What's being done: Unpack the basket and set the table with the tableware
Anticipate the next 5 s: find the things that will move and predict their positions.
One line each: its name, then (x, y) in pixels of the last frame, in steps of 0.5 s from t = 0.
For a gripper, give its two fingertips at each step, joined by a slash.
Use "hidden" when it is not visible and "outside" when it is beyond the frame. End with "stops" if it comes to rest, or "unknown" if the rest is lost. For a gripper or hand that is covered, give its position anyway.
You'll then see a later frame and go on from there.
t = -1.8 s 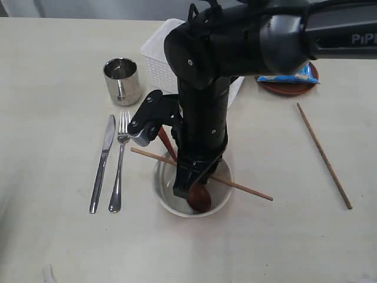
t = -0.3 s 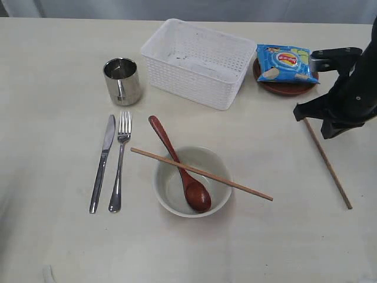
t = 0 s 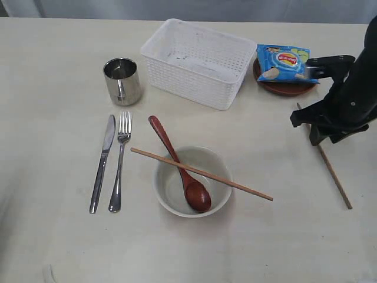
darker wooden chopstick: (324, 156) (324, 156) (324, 156) (324, 156) (292, 124) (257, 125) (221, 160) (205, 177) (202, 175) stops
robot's right gripper: (312, 142)/(333, 139) (309, 148)/(329, 144) (308, 153)/(327, 149) (317, 150)/(320, 149) (299, 105)/(302, 104) (251, 122)/(254, 119) (213, 162)/(214, 157) (190, 181)/(191, 177) (189, 178)/(190, 175) (191, 174)/(192, 170) (192, 176)/(193, 172)

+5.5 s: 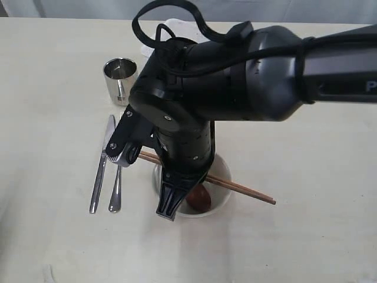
robot's right gripper: (194, 177)/(195, 173) (194, 179)/(196, 172) (192, 183)/(199, 165) (202, 163)/(210, 141) (233, 156)/(249, 134) (271, 161)/(271, 161) (270, 168)/(270, 168) (265, 179)/(265, 179) (263, 195)/(263, 195) (269, 183)/(269, 183) (329, 111)/(329, 111)

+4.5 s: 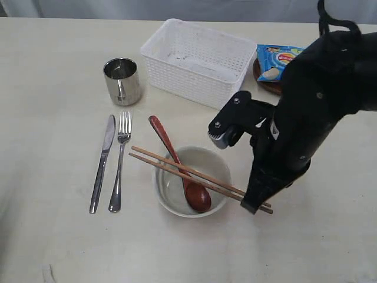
white plastic basket: (199, 64) (199, 64) (199, 64) (199, 64) (199, 64) (201, 62) (201, 38) (319, 2) (368, 46) (362, 68) (331, 68)
brown wooden plate: (286, 74) (286, 74) (286, 74) (286, 74) (286, 74) (286, 74) (286, 74) (286, 74) (286, 74) (286, 74) (255, 77)
blue bag of chips: (286, 64) (286, 64) (286, 64) (286, 64) (286, 64) (286, 64) (286, 64) (286, 64) (286, 64) (286, 64) (254, 68)
robot's right gripper: (269, 183)/(269, 183) (329, 111)/(329, 111) (335, 89)/(335, 89) (262, 53)/(263, 53) (189, 52)/(203, 36) (189, 89)/(200, 76) (196, 57)/(196, 57) outside (350, 52)/(351, 52) (338, 77)/(339, 77) (295, 77)/(296, 77)

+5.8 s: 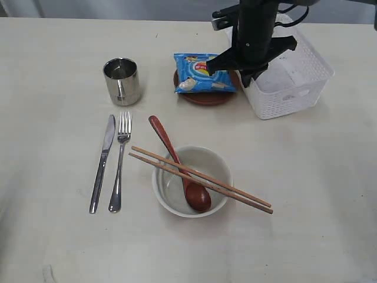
white plastic basket: (280, 67) (293, 68) (299, 68) (295, 69) stops
robot's right gripper: (243, 88)/(244, 87) (274, 85)/(275, 85) (262, 78)/(263, 78) (255, 77)/(256, 77) (240, 71)/(263, 75) (290, 5)/(292, 4) outside outside outside outside outside

